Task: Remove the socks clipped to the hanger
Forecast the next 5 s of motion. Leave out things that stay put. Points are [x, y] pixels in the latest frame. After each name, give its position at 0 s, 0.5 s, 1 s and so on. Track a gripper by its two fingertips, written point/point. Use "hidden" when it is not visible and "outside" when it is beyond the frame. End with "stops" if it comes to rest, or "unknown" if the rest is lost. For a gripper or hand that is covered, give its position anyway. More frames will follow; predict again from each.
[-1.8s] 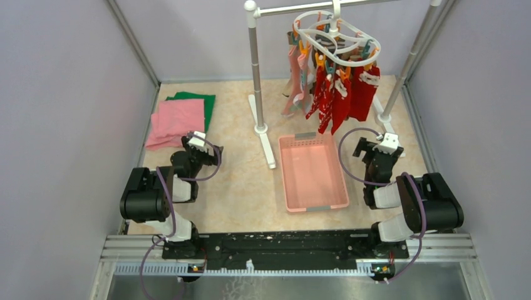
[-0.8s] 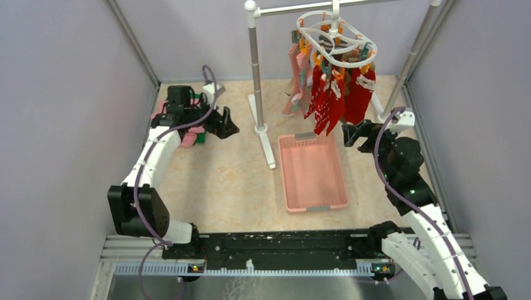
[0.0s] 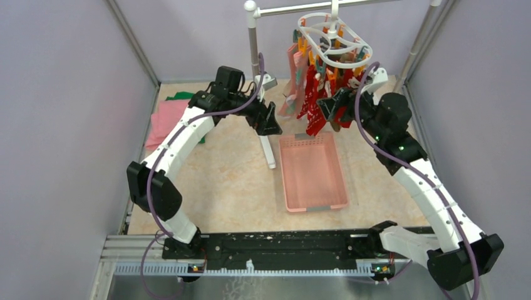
red Santa sock: [319, 105] [314, 106] [305, 112] [302, 118] [300, 118] [303, 117] [305, 115] [306, 115] [309, 137] [312, 160] [314, 177]
red Santa sock: [348, 98] [344, 100] [344, 103] [339, 105] [335, 106] [336, 106] [338, 105] [339, 103] [344, 99] [351, 96] [358, 90]
red patterned cat sock: [311, 99] [309, 100] [306, 94] [305, 89] [304, 88] [305, 87] [305, 86] [304, 85] [309, 92] [315, 99] [324, 103]
pink sock with teal patches: [295, 87] [297, 85] [298, 81] [300, 75] [300, 72] [300, 72] [300, 73] [299, 72] [298, 78] [298, 84] [298, 88]
pink sock with teal patches: [290, 83] [292, 80] [294, 78] [297, 73] [298, 69] [297, 70] [297, 70] [296, 70] [293, 74] [290, 79] [289, 83]
robot's left gripper: [271, 117]/[281, 131] [272, 118]/[282, 130] [282, 117]/[288, 129] [292, 117]/[292, 126] [292, 122]/[292, 122] [296, 119]/[296, 119] [299, 119]/[299, 119] [299, 119]/[299, 119] [299, 119]/[299, 119] [297, 137]/[303, 144] [296, 134]/[305, 146]
robot's right gripper: [318, 100]/[337, 95] [321, 96]/[321, 96] [302, 109]/[302, 108] [296, 114]/[296, 114] [303, 107]/[313, 103] [295, 85]/[313, 79] [301, 79]/[315, 75] [305, 68]/[312, 66] [309, 65]/[310, 64] [306, 84]/[327, 79] [358, 96]/[381, 97]

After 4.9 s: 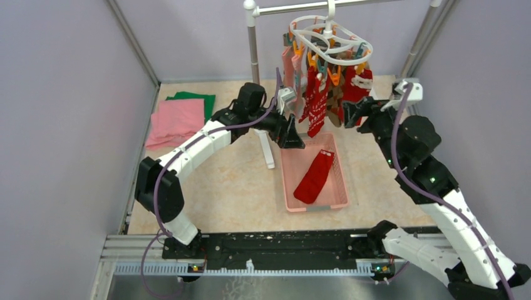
red Santa sock: [355, 93] [366, 84] [369, 73] [367, 81] [355, 93] [340, 99] [324, 106] [315, 114] [313, 115] [313, 113] [306, 124]
argyle sock: [337, 95] [348, 89] [353, 76] [349, 79] [337, 94] [337, 94] [345, 88] [341, 86] [340, 85] [339, 89] [336, 95]
argyle sock: [334, 88] [342, 83] [343, 71] [342, 74] [335, 86] [340, 84] [349, 80] [345, 80] [344, 80] [342, 83] [341, 87]
red patterned cat sock: [319, 104] [336, 99] [341, 95] [330, 108] [317, 104] [310, 99] [304, 97] [300, 96] stops
red patterned cat sock: [309, 94] [322, 94] [325, 94] [320, 96] [309, 95] [303, 91] [301, 89] [297, 89] stops
robot's left gripper: [296, 135]/[305, 146] [296, 136]/[304, 148] [294, 135]/[302, 147] [293, 130]/[300, 143] [291, 130]/[298, 143] [290, 130]/[297, 143] [292, 126]/[298, 139] [300, 115]/[306, 127] [304, 120]/[305, 125] stops
robot's right gripper: [344, 100]/[366, 99] [363, 84]/[380, 85] [358, 75]/[358, 75] [328, 95]/[329, 95] [359, 95]/[381, 95] [351, 94]/[351, 94] [328, 107]/[328, 107] [314, 119]/[314, 119] [312, 120]/[313, 118] [317, 83]/[328, 78] [316, 70]/[319, 69]

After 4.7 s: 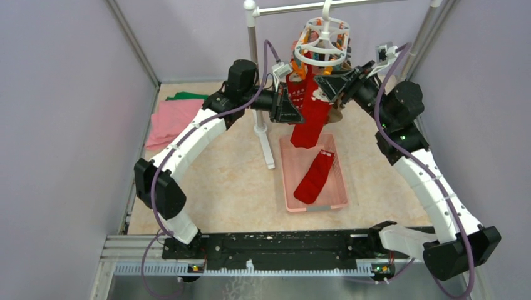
white clip hanger: [323, 43] [325, 43] [327, 43] [330, 43] [332, 42] [333, 42] [336, 40] [333, 42] [325, 44] stops
red Santa sock: [313, 113] [302, 131] [291, 153] [294, 164] [297, 173] stops
argyle sock: [337, 92] [335, 97] [333, 97] [341, 94] [348, 91] [352, 89] [354, 80] [350, 83] [337, 97] [325, 109] [320, 109]
argyle sock: [340, 85] [341, 88] [343, 88] [342, 87] [341, 87] [344, 84] [346, 76] [342, 79] [341, 86] [339, 89] [336, 89]
brown sock with striped cuff: hidden hidden hidden hidden hidden [312, 75] [316, 75] hidden [349, 76] stops
red patterned cat sock: [297, 95] [300, 95] [304, 93] [312, 98] [319, 102] [326, 103] [336, 99] [321, 113] [306, 111] [301, 101] [300, 97]
red patterned cat sock: [295, 89] [297, 89] [301, 87] [306, 91] [310, 94] [314, 96] [322, 96] [308, 103] [300, 98] [297, 92] [296, 90]
pink sock with teal patches: hidden hidden [296, 78] [298, 83] [300, 87] [298, 90] [303, 91] [298, 89] hidden hidden hidden
pink sock with teal patches: hidden hidden [294, 75] [293, 79] [292, 83] [290, 84] [292, 88] [290, 86] hidden hidden hidden
robot's left gripper: [305, 120]/[305, 120] [303, 125]/[303, 125] [298, 129]/[301, 133] [298, 129]/[305, 139] [298, 132]/[303, 143] [298, 132]/[303, 144] [296, 135]/[300, 147] [295, 135]/[299, 147] [296, 135]/[297, 148] [281, 105]/[292, 122] [290, 115]/[296, 134]
robot's right gripper: [315, 75]/[325, 71] [317, 69]/[319, 68] [322, 90]/[335, 85] [341, 90]/[359, 87] [338, 93]/[338, 93] [346, 87]/[368, 86] [344, 81]/[344, 81] [332, 98]/[332, 97] [324, 115]/[324, 114] [326, 119]/[326, 119] [317, 121]/[317, 121]

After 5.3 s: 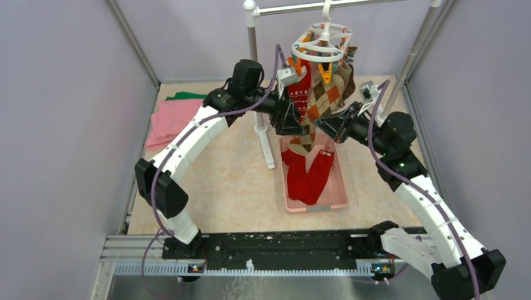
argyle sock: [317, 109] [314, 107] [311, 111] [308, 117] [306, 118] [304, 115] [296, 142] [294, 164] stops
argyle sock: [334, 89] [333, 91] [331, 92] [330, 93] [328, 91] [327, 94] [323, 94] [327, 93] [331, 94] [322, 97] [309, 107]
brown sock with striped cuff: [347, 78] [346, 78] [342, 79] [342, 81] [343, 81] [342, 86] [339, 87] [342, 82] [345, 80] [340, 84] [336, 89]
red patterned cat sock: [299, 95] [299, 93] [297, 94] [294, 95] [293, 95] [291, 94] [290, 91] [296, 91] [298, 91] [293, 88] [290, 87]
red patterned cat sock: [295, 89] [296, 88] [293, 88] [291, 89] [290, 89] [288, 88] [282, 87] [286, 87] [292, 86] [287, 84] [284, 83]
robot's left gripper: [301, 117]/[306, 132] [307, 121]/[307, 121] [303, 125]/[303, 125] [300, 132]/[300, 132] [300, 134]/[300, 134] [299, 133]/[299, 133] [297, 138]/[297, 138] [297, 131]/[304, 145] [296, 118]/[304, 133] [291, 111]/[300, 125] [291, 112]/[299, 125]
robot's right gripper: [314, 119]/[314, 119] [310, 114]/[316, 110] [326, 81]/[333, 78] [329, 70]/[335, 66] [320, 66]/[324, 63] [317, 62]/[320, 60] [314, 63]/[317, 61] [315, 80]/[330, 76] [338, 92]/[354, 89] [327, 90]/[327, 90] [304, 110]/[304, 109]

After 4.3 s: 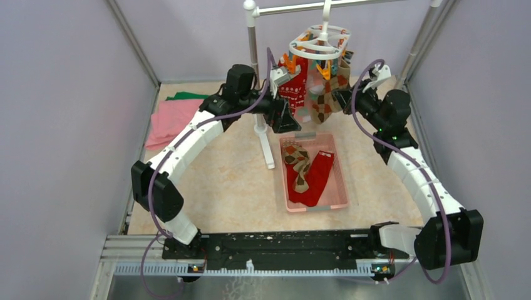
white clip hanger: [319, 44] [317, 44] [315, 44] [314, 44] [314, 44] [314, 43] [305, 42] [309, 43] stops
argyle sock: [328, 93] [315, 102] [302, 112] [299, 114] [297, 117] [297, 117] [285, 143] [297, 154] [304, 160] [309, 166] [312, 168]
brown sock with striped cuff: [342, 81] [338, 87] [334, 92] [330, 96] [329, 99] [330, 100] [329, 107] [329, 86] [329, 90] [325, 97] [318, 109]
brown sock with striped cuff: [345, 75] [345, 81] [345, 87] [341, 93] [341, 96] [341, 96] [339, 102] [342, 81] [341, 81] [339, 83] [338, 91]
red patterned cat sock: [295, 89] [292, 88] [289, 86] [285, 87] [285, 87] [283, 87] [286, 87] [284, 84] [289, 88] stops
red patterned cat sock: [288, 85] [285, 84] [283, 83] [280, 83] [280, 83] [279, 83] [275, 82] [275, 81] [280, 84] [286, 87] [282, 85]
robot's left gripper: [292, 112]/[301, 127] [290, 111]/[300, 124] [297, 121]/[298, 124] [296, 126]/[296, 126] [295, 130]/[295, 130] [294, 132]/[294, 132] [295, 136]/[295, 136] [301, 144]/[304, 155] [301, 144]/[306, 157] [300, 145]/[307, 160] [292, 123]/[299, 134]
robot's right gripper: [334, 89]/[334, 89] [307, 105]/[308, 105] [299, 114]/[301, 112] [309, 79]/[317, 75] [318, 70]/[325, 65] [313, 66]/[315, 62] [305, 62]/[305, 62] [316, 81]/[329, 77] [327, 87]/[338, 86] [331, 81]/[331, 81] [324, 99]/[324, 99]

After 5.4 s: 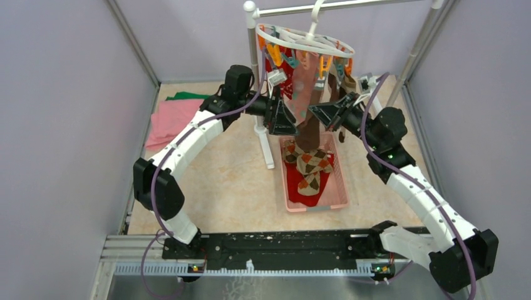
brown sock with striped cuff: [310, 119] [299, 115] [297, 118] [297, 117] [298, 117] [292, 140] [301, 154] [310, 157] stops
brown sock with striped cuff: [342, 102] [334, 99] [335, 99] [332, 101] [333, 101] [331, 102] [334, 95] [333, 89] [331, 90] [326, 101] [317, 109]
red patterned cat sock: [280, 80] [278, 77] [280, 79] [280, 79] [280, 79] [278, 79] [279, 84] [283, 88] [289, 90] [284, 84] [274, 76]
red patterned cat sock: [272, 76] [267, 73] [269, 75] [268, 75] [268, 75] [268, 77] [271, 82] [276, 84] [280, 86] [275, 81] [266, 72]
robot's left gripper: [296, 121]/[300, 133] [296, 124]/[300, 132] [296, 123]/[296, 123] [296, 122]/[296, 122] [296, 122]/[296, 122] [294, 133]/[294, 133] [303, 142]/[308, 151] [302, 140]/[310, 154] [296, 137]/[304, 151] [299, 132]/[306, 146] [300, 124]/[307, 139]
robot's right gripper: [309, 105]/[310, 105] [300, 106]/[300, 106] [306, 79]/[316, 78] [311, 62]/[324, 62] [313, 59]/[324, 59] [317, 58]/[320, 58] [323, 79]/[341, 80] [338, 84]/[352, 84] [334, 80]/[335, 80] [328, 92]/[328, 92] [307, 110]/[307, 109]

